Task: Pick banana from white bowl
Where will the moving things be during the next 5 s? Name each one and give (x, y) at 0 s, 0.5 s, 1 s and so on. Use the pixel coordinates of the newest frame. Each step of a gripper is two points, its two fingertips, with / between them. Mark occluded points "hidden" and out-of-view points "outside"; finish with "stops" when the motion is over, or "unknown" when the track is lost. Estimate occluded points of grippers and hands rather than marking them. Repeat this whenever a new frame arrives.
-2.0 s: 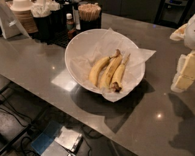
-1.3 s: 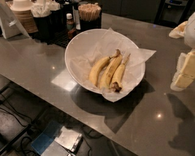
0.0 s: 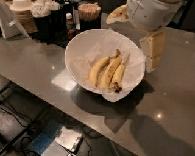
robot gripper: (107, 22)/(149, 72) (104, 27)/(151, 67) (101, 29)/(150, 65) (102, 31)/(147, 69) (97, 39)/(140, 76) (85, 41)/(127, 77) (82, 42)/(121, 78) (94, 41)/(129, 79) (102, 39)/(135, 80) (97, 42)/(130, 81) (98, 48)/(124, 79)

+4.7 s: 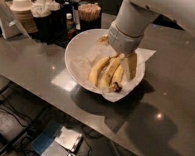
robot gripper: (95, 43)/(129, 81) (99, 51)/(121, 78) (102, 60)/(114, 75) (106, 65)/(114, 75) (109, 62)/(126, 80) (112, 64)/(130, 83) (112, 67)/(131, 86) (110, 68)/(130, 86) (109, 63)/(130, 83) (104, 59)/(125, 78) (101, 62)/(122, 80)

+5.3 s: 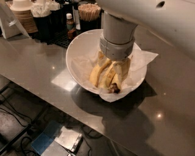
yellow banana: (119, 76) (119, 76) (119, 76) (119, 76) (118, 77) (117, 78) (117, 79) stops
robot gripper: (100, 66)/(120, 82) (102, 70)/(121, 85) (104, 74)/(122, 88) (106, 77)/(122, 90) (106, 79)/(120, 90) (105, 81)/(119, 91) (102, 81)/(119, 90) (105, 82)/(116, 89) stops

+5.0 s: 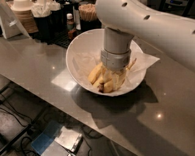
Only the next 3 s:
yellow banana: (116, 79) (123, 75) (128, 70) (133, 65) (138, 59) (141, 59) (143, 62)
robot gripper: (105, 81)/(115, 89) (114, 74)/(123, 84) (120, 67)/(128, 78) (125, 60)/(131, 73) (130, 53)/(135, 67) (132, 51)/(137, 66) (134, 52)/(141, 70)

